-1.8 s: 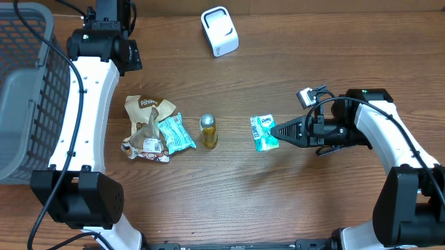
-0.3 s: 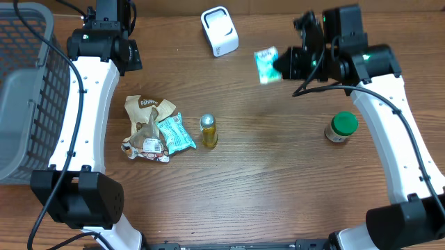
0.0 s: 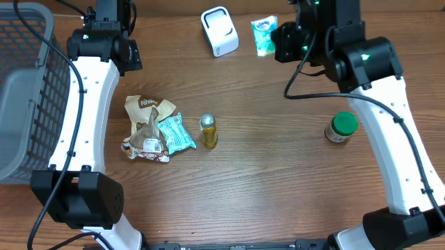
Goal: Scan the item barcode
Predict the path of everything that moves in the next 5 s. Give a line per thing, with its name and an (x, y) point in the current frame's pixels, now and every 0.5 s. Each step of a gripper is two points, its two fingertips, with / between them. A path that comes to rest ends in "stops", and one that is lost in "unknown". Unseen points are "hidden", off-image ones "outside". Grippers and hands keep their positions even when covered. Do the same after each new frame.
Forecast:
small teal tissue pack: (265, 35) (250, 22) (239, 22) hidden (251, 70) (251, 70) (252, 71) (259, 78) (272, 90) (285, 102) (293, 109)
robot's right gripper: (274, 36)/(274, 36) (258, 23)/(258, 23) (245, 23)/(245, 23) (227, 24)/(227, 24) (237, 25)/(237, 25) (253, 52)/(268, 48) (254, 70)/(261, 67) (279, 91)/(279, 91) (300, 112)/(308, 111) (254, 92)/(274, 89) (212, 102)/(246, 96)

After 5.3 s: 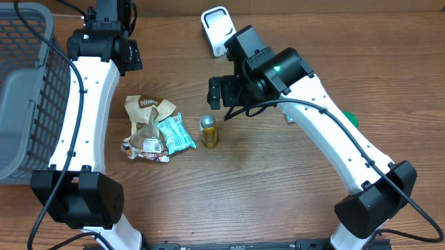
yellow bottle with silver cap: (209, 131) (209, 131) (209, 131) (209, 131) (209, 131) (209, 131) (211, 130) (222, 127) (227, 127) (230, 126) (233, 125)
robot's right gripper: (211, 102)/(246, 100) (200, 115)/(235, 111) (193, 125)/(225, 122) (191, 123)/(225, 121) (193, 122)/(223, 120) (194, 124)/(223, 122) (204, 128)/(221, 127) (221, 123)/(235, 122) (227, 121)/(241, 119) (232, 120)/(246, 117) (228, 121)/(247, 117)

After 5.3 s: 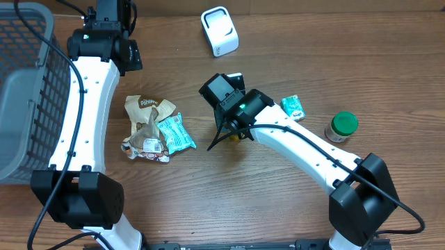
yellow bottle with silver cap: (234, 125) (234, 126) (234, 126) (235, 126) (236, 126) (236, 127) (236, 127) (237, 129) (238, 131) (233, 135) (235, 144)
robot's right gripper: (225, 118)/(244, 114) (227, 119)/(244, 116) (230, 120)/(242, 118) (234, 116)/(245, 115) (230, 121)/(247, 118) (228, 123)/(250, 120) (232, 123)/(244, 121) (242, 108)/(252, 109) (247, 120)/(252, 121) (244, 123)/(247, 123) (247, 134)/(250, 134)

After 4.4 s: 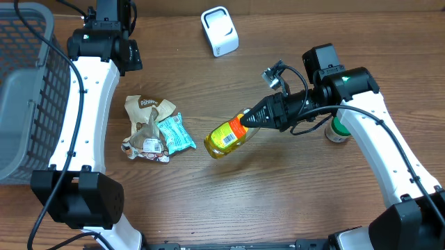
yellow bottle with silver cap: (232, 133) (234, 140) (237, 147) (238, 121) (237, 74) hidden (233, 98) (234, 97) (236, 97) stops
robot's right gripper: (244, 123)/(247, 123) (245, 129)/(249, 130) (249, 140)/(252, 140) (246, 111)/(253, 108) (237, 55)/(250, 47) (215, 46)/(223, 37) (230, 80)/(240, 77) (228, 89)/(242, 86) (221, 91)/(247, 83) (221, 97)/(244, 85) (230, 91)/(247, 82)

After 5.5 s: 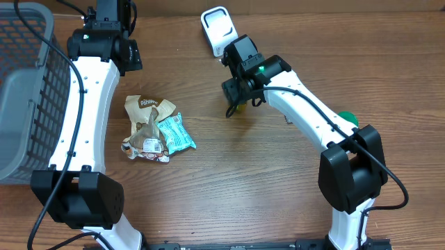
yellow bottle with silver cap: (239, 97) (239, 97) (238, 97) (237, 93) (233, 85) hidden hidden hidden (222, 10) hidden (321, 64)
robot's right gripper: (230, 95)/(249, 85) (229, 90)/(246, 79) (233, 93)/(246, 85) (234, 95)/(246, 88) (223, 47)/(233, 41) (209, 10)/(216, 1) (222, 6)/outside (218, 15)/(224, 7) (218, 16)/(224, 7) (244, 1)/outside (322, 59)/(332, 59)

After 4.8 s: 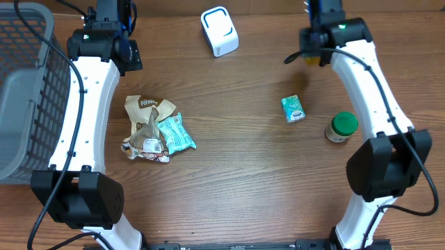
yellow bottle with silver cap: (315, 53) (334, 87) stops
teal snack packet: (176, 134) (176, 134) (176, 134) (176, 134) (176, 134) (176, 134) (175, 134) (197, 122) (212, 122) (210, 121) (202, 120)
robot's right gripper: (310, 43)/(321, 42) (333, 81)/(343, 82) (321, 78)/(354, 82) (287, 37)/(320, 40) (196, 102)/(224, 91) (171, 137)/(195, 120) (176, 134)/(185, 127) (198, 128)/(198, 128) (199, 119)/(220, 110) (203, 129)/(203, 129) (202, 150)/(202, 150)

